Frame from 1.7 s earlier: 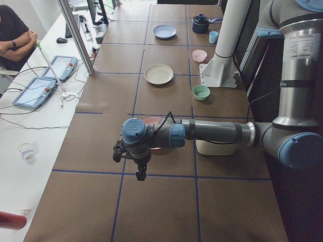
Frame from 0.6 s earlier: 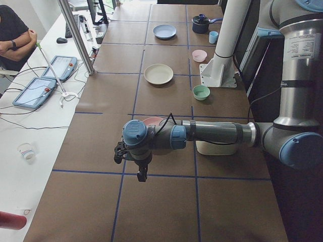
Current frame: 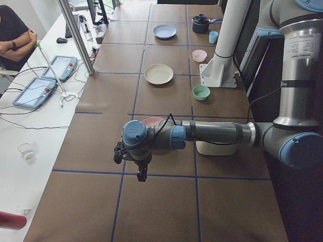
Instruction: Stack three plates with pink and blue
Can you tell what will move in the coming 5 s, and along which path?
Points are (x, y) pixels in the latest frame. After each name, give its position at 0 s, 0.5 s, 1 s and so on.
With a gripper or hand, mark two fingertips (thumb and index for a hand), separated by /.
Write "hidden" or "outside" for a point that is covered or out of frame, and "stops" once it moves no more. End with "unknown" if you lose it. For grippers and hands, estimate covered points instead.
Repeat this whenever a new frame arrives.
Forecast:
pink plate: (155, 133) (155, 133) (155, 133) (155, 133) (155, 133) (156, 133) (156, 132) (155, 129) (151, 116) (141, 96) (148, 81)
hand on the right: (29, 31)/(33, 31) (30, 32)/(34, 32) (30, 32)/(34, 32) (30, 32)/(34, 33) (30, 32)/(34, 33) (30, 32)/(34, 32) (30, 32)/(34, 32) (30, 32)/(34, 32) (31, 33)/(36, 34) (32, 34)/(36, 36) (34, 41)/(37, 43)
robot's left gripper: (145, 178)/(148, 159) (145, 171)/(147, 153) (151, 160)/(151, 143) (155, 153)/(154, 139) (156, 155)/(155, 141) (157, 154)/(156, 142) (157, 151)/(157, 146) (159, 145)/(159, 144) (154, 134)/(153, 134) (143, 110)/(143, 109) (149, 85)/(149, 84)

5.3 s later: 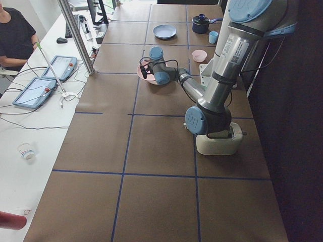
pink plate: (152, 72) (158, 73) stops
blue plate: (165, 31) (165, 31) (165, 31) (165, 31) (165, 31) (165, 31) (165, 31) (164, 32) (163, 31) (161, 30) (155, 27)
robot's left gripper: (157, 81)/(157, 80) (164, 80)/(164, 80) (165, 82)/(164, 78) (165, 81)/(161, 71) (165, 79)/(162, 69) (165, 86)/(162, 75) (163, 92)/(161, 81) (159, 103)/(159, 91) (155, 117)/(156, 105) (146, 148)/(150, 134) (142, 172)/(146, 157)
robot's right gripper: outside outside outside (157, 4)/(158, 1) (159, 14)/(160, 10) (160, 22)/(161, 19) (163, 26)/(164, 23) (163, 27)/(164, 25) (163, 26)/(163, 26) (163, 25)/(163, 25) (156, 23)/(156, 23)

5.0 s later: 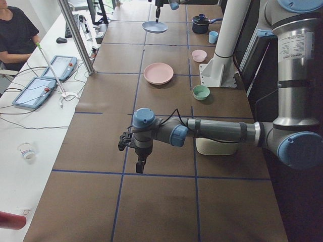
blue plate: (155, 27) (149, 34) (153, 46) (158, 58) (158, 61) (159, 64) (159, 67) (159, 71) stops
robot's left gripper: (142, 172)/(146, 157) (141, 183)/(146, 167) (141, 181)/(146, 165) (141, 181)/(146, 165) (141, 182)/(146, 165) (141, 182)/(146, 165) (142, 181)/(146, 164) (142, 180)/(147, 164) (143, 179)/(147, 162) (144, 178)/(147, 160) (142, 181)/(146, 162)
robot's right gripper: (156, 23)/(156, 23) (152, 30)/(152, 30) (156, 43)/(156, 43) (160, 52)/(160, 52) (162, 56)/(162, 56) (162, 57)/(162, 57) (161, 58)/(162, 57) (160, 57)/(163, 54) (154, 46)/(156, 42) (152, 28)/(152, 24) (153, 15)/(152, 11)

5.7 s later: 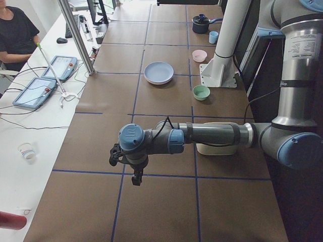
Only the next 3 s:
robot's right gripper: (158, 6)/(157, 3) (161, 3)/(161, 0) stops

